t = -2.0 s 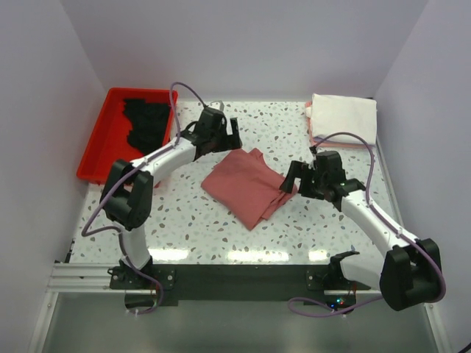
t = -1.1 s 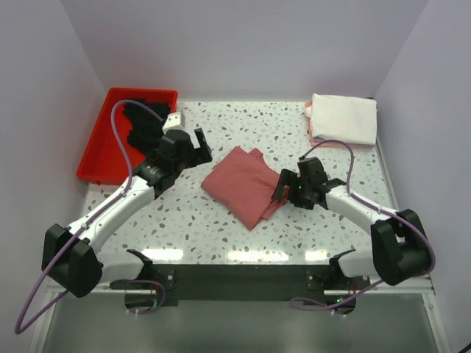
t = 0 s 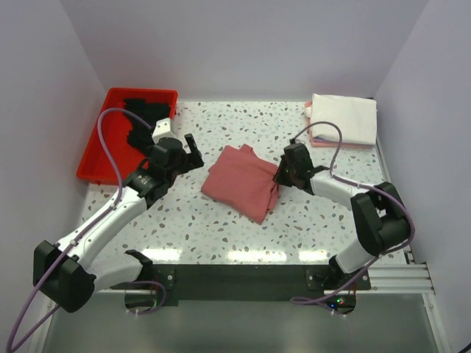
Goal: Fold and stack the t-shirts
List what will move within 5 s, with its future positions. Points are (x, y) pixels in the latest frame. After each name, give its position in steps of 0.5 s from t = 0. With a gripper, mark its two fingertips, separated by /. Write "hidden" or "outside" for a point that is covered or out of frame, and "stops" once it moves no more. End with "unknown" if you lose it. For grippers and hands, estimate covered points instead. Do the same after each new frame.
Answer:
folded dusty-red t-shirt: (243, 182) (257, 166) (288, 145) (310, 130) (321, 117) (331, 110) (337, 115) (340, 114) (344, 112) (348, 112) (349, 113)
robot's left gripper: (174, 161)/(199, 153) (168, 164)/(194, 157) (167, 166)/(192, 159) (167, 167)/(192, 160) (166, 168)/(191, 161) stops
robot's right gripper: (275, 178)/(277, 179) (274, 145)/(276, 144) (302, 120)/(304, 119) (327, 95)/(329, 93) (343, 82)/(345, 80) (355, 82)/(357, 81) (356, 96)/(359, 96) (362, 95)/(364, 94) (370, 92)/(372, 92) (356, 92)/(376, 88) (349, 98)/(372, 95)

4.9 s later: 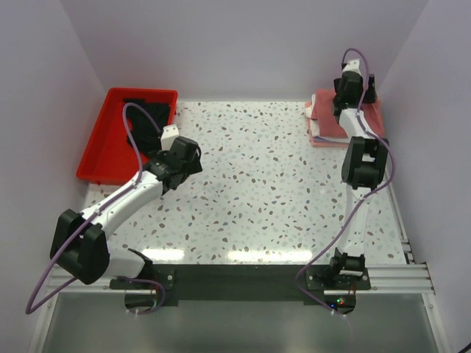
robot's left gripper: (166, 171)/(192, 164) (165, 174)/(191, 166) (160, 176)/(185, 167) (161, 179)/(186, 171) (164, 181)/(189, 173) (169, 176)/(194, 169) stops
robot's right gripper: (351, 95)/(375, 93) (330, 91)/(353, 87) (327, 85)/(357, 89) (318, 102)/(346, 105) (316, 96)/(337, 99) (311, 94)/(329, 95) (321, 91)/(326, 91) (321, 93)/(321, 93) (321, 85)/(321, 85) (309, 89)/(331, 92) (329, 93)/(351, 98)

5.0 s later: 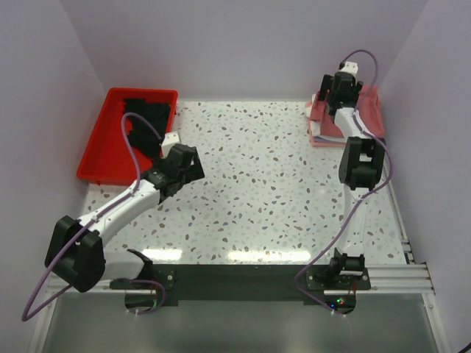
robot's right gripper: (327, 93)/(350, 98) (327, 91)/(349, 95) (318, 89)/(339, 91) (313, 97)/(333, 99) (320, 81)/(343, 84) (334, 86)/(357, 92) (343, 92)/(364, 101) (349, 93)/(368, 103) (350, 97)/(369, 108) (346, 92)/(365, 102) (344, 98)/(364, 108)

